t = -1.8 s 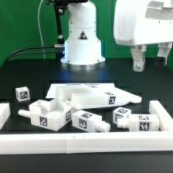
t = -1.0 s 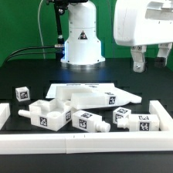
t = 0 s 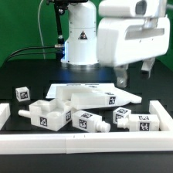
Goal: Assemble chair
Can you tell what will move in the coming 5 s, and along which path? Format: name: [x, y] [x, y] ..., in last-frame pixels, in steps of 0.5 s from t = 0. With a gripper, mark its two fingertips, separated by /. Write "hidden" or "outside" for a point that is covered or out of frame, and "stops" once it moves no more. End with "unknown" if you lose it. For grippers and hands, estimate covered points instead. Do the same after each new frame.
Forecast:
white cube chair nut: [122, 116] [122, 116] [122, 116] [121, 114] [119, 103] [116, 92] [114, 85] [101, 79] [90, 75] [66, 77] [51, 82]
gripper: [125, 87]/[142, 81] [123, 93]/[142, 86] [113, 110]/[130, 101] [114, 113]/[130, 104] [115, 122]/[130, 111] [118, 118]/[125, 114] [109, 86]/[116, 83] [101, 84]/[109, 81] [84, 76]/[90, 73] [58, 79]/[63, 75] [53, 81]/[58, 76]

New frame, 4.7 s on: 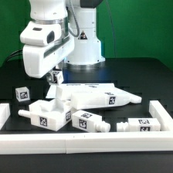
white cube chair nut: [56, 78] [47, 85] [38, 93] stops
gripper: [52, 80]/[57, 76] [48, 84]/[52, 80] [35, 95]/[39, 91] [37, 91]/[45, 84] [51, 75]/[65, 66] [57, 77]/[72, 69] [76, 80]/[90, 71] [86, 84]/[98, 75] [90, 101]/[107, 90] [88, 106]/[107, 93] [84, 132]/[104, 118]

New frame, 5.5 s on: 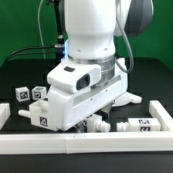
white threaded chair leg: [91, 122] [107, 114] [122, 91] [123, 91] [134, 82] [135, 83] [136, 82] [141, 82] [144, 83] [144, 87] [142, 90]
gripper: [84, 133]/[102, 120] [105, 121]/[113, 115] [120, 97]/[129, 91] [123, 96]/[132, 91] [133, 87]/[141, 83] [141, 87]/[146, 82] [138, 87]/[143, 82] [142, 86]/[148, 82] [146, 87]/[152, 84] [146, 89]/[153, 86] [142, 95]/[149, 91]

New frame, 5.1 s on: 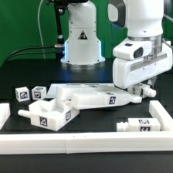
white threaded chair leg: [139, 126] [139, 126] [139, 126] [139, 126] [139, 126] [139, 126] [139, 126] [139, 126] [139, 126] [138, 119] [137, 111]
white chair back: [96, 97] [93, 97] stops
gripper: [142, 95]/[149, 91] [137, 88]/[152, 81] [139, 87]/[156, 79] [128, 92]/[143, 81] [141, 91]/[151, 80] [150, 101]/[153, 87] [145, 114]/[148, 98] [143, 127]/[147, 111] [143, 128]/[146, 112] [139, 130]/[143, 113] [139, 124]/[141, 117]

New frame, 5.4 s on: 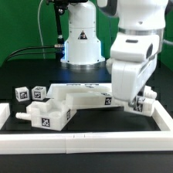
white threaded chair leg: [142, 91] [142, 91] [142, 91] [142, 91] [142, 91] [141, 91] [141, 92] [135, 92] [134, 92] stops
white threaded chair leg: [136, 105] [141, 98] [152, 88] [156, 82] [160, 80] [160, 84] [157, 89] [156, 91] stops
gripper: [135, 103]/[139, 98] [138, 98]/[143, 94] [148, 87]/[154, 83] [152, 81]/[160, 79] [155, 79]/[163, 77] [161, 84]/[168, 82] [153, 90]/[161, 87] [151, 89]/[161, 85] [140, 80]/[157, 74] [136, 81]/[153, 75] [123, 76]/[140, 68]

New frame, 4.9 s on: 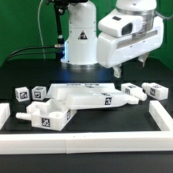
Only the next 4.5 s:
white chair back: [92, 97] [92, 97] [92, 97] [92, 97] [92, 97] [92, 97] [92, 97] [92, 97] [94, 96] [89, 91]
gripper: [120, 76]/[137, 68] [121, 76]/[138, 69] [114, 77]/[135, 71] [97, 71]/[122, 67] [90, 72]/[114, 71] [84, 71]/[106, 74] [70, 81]/[85, 86] [71, 89]/[86, 94] [75, 90]/[82, 92] [72, 83]/[77, 86]

